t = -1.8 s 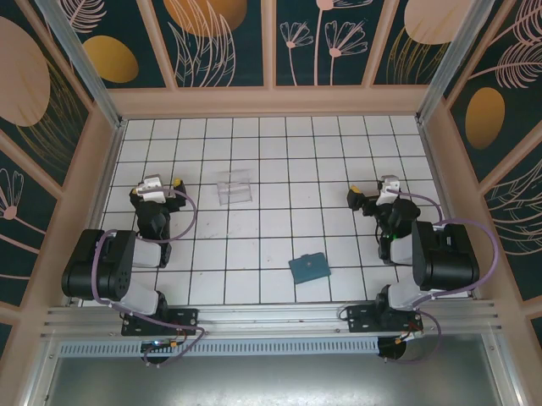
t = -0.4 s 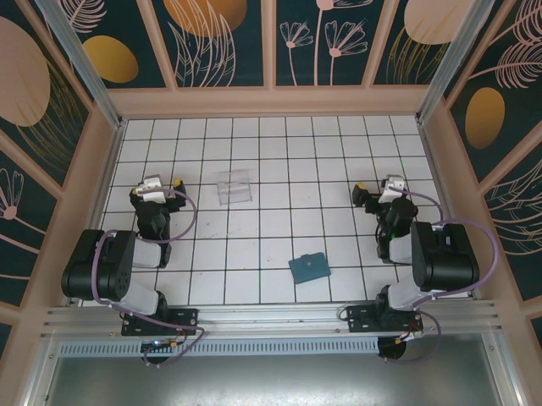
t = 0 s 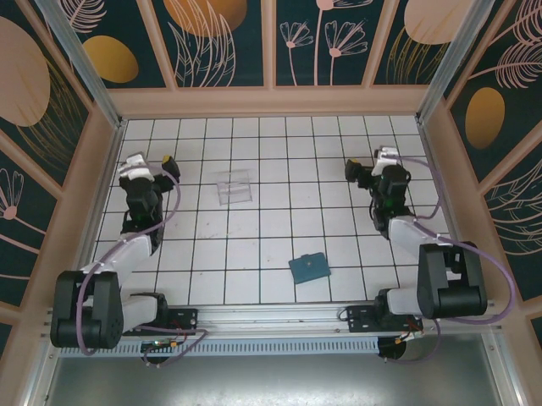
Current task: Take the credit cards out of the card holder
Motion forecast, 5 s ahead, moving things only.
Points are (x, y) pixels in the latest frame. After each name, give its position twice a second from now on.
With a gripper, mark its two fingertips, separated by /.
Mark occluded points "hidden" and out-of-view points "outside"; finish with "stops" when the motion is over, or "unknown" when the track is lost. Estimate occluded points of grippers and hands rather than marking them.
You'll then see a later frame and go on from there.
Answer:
clear plastic tray: (234, 188) (234, 188) (234, 188) (233, 187) (232, 186) (232, 186) (234, 187) (244, 188) (273, 191) (282, 192) (282, 191)
robot's left gripper: (139, 167)/(168, 157) (177, 173)/(201, 164) (162, 174)/(191, 166) (157, 181)/(187, 174) stops
robot's right gripper: (359, 154)/(388, 156) (308, 154)/(326, 155) (258, 162)/(269, 161) (244, 173)/(251, 173) (243, 173)/(248, 172) (242, 175)/(248, 174) (246, 177)/(249, 177) (262, 181)/(264, 181) (298, 185)/(299, 185) stops

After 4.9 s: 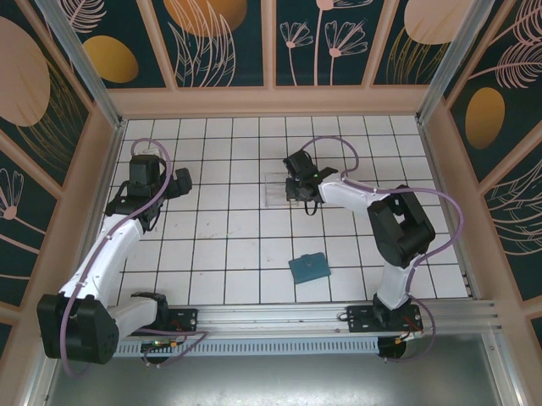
teal card holder: (309, 267) (309, 267) (309, 267) (309, 267) (300, 267) (294, 266) (293, 266) (291, 266) (287, 264) (269, 250) (263, 247)
robot's left gripper: (154, 182)/(185, 174) (155, 182)/(185, 174) (155, 182)/(185, 175) (190, 195)/(216, 190) (201, 210)/(225, 204) (201, 214)/(225, 208) (200, 214)/(223, 208) (198, 214)/(222, 207) (199, 215)/(223, 208) stops
robot's right gripper: (297, 183)/(299, 183) (294, 182)/(301, 182) (302, 188)/(314, 188) (309, 239)/(329, 240) (298, 262)/(323, 261) (268, 279)/(294, 273) (268, 264)/(297, 255) (278, 265)/(304, 252) (275, 264)/(297, 254) (257, 244)/(279, 245) (248, 232)/(274, 236)

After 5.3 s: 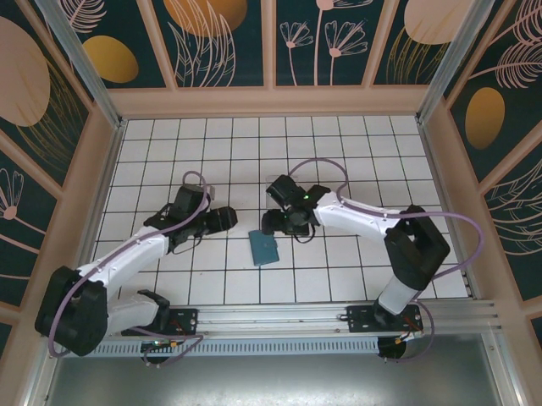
robot's left gripper: (220, 222)/(237, 217) (247, 242)/(256, 239) (252, 238)/(258, 237) (253, 238)/(257, 237) (253, 239)/(256, 238) (252, 237)/(256, 236) (242, 232)/(246, 231) (243, 237)/(247, 235) (246, 239)/(250, 238) (247, 244)/(252, 242) (242, 242)/(247, 241)
robot's right gripper: (266, 223)/(288, 222) (279, 229)/(290, 221) (272, 242)/(274, 229) (263, 241)/(263, 230) (263, 241)/(262, 229) (268, 240)/(267, 228) (262, 241)/(261, 229) (262, 240)/(261, 235) (258, 238)/(258, 236) (257, 236)/(257, 235) (257, 233)/(259, 224)

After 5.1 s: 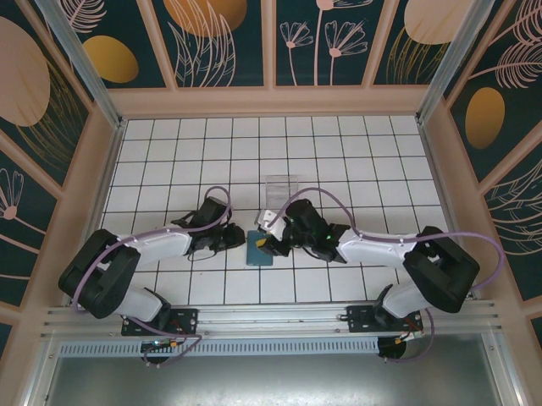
black credit card: hidden hidden hidden hidden hidden hidden hidden hidden (249, 247) (254, 247) (264, 243)
robot's left gripper: (241, 242)/(246, 240) (235, 234)/(241, 232) (232, 233)/(238, 231) (233, 234)/(240, 233) (240, 237)/(250, 235) (239, 239)/(255, 235) (240, 240)/(256, 236) (236, 241)/(249, 238) (235, 241)/(240, 240) (241, 241)/(242, 241) (249, 235)/(249, 235)
robot's right gripper: (256, 235)/(260, 224) (259, 222)/(273, 219) (255, 233)/(277, 235) (264, 237)/(276, 238) (271, 234)/(271, 234) (261, 226)/(262, 227) (257, 225)/(258, 225) (258, 226)/(259, 226) (267, 230)/(267, 230) (276, 235)/(281, 236) (279, 218)/(294, 221)

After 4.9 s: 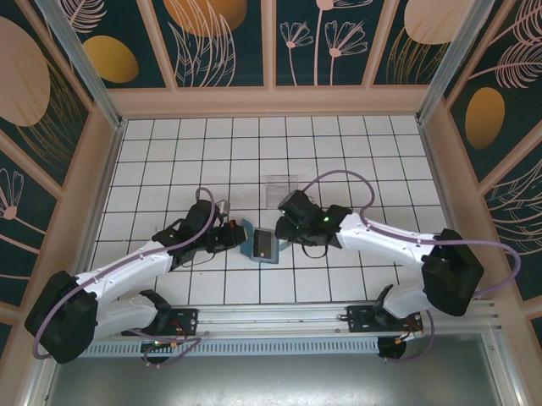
black credit card: (263, 244) (270, 242) (278, 244) (275, 245) (272, 246) stops
robot's left gripper: (247, 236)/(248, 236) (254, 233)/(254, 233) (260, 234)/(261, 234) (246, 244)/(252, 242) (234, 241)/(244, 238) (230, 245)/(241, 245) (234, 227)/(245, 227) (257, 223)/(264, 222) (255, 242)/(260, 241) (254, 248)/(258, 247) (255, 248)/(260, 246)
robot's right gripper: (279, 222)/(294, 225) (268, 220)/(285, 224) (276, 232)/(295, 237) (280, 232)/(298, 237) (282, 235)/(299, 239) (283, 235)/(299, 239) (281, 232)/(296, 235) (279, 228)/(294, 231) (272, 225)/(286, 228) (272, 233)/(285, 235) (274, 235)/(283, 236)

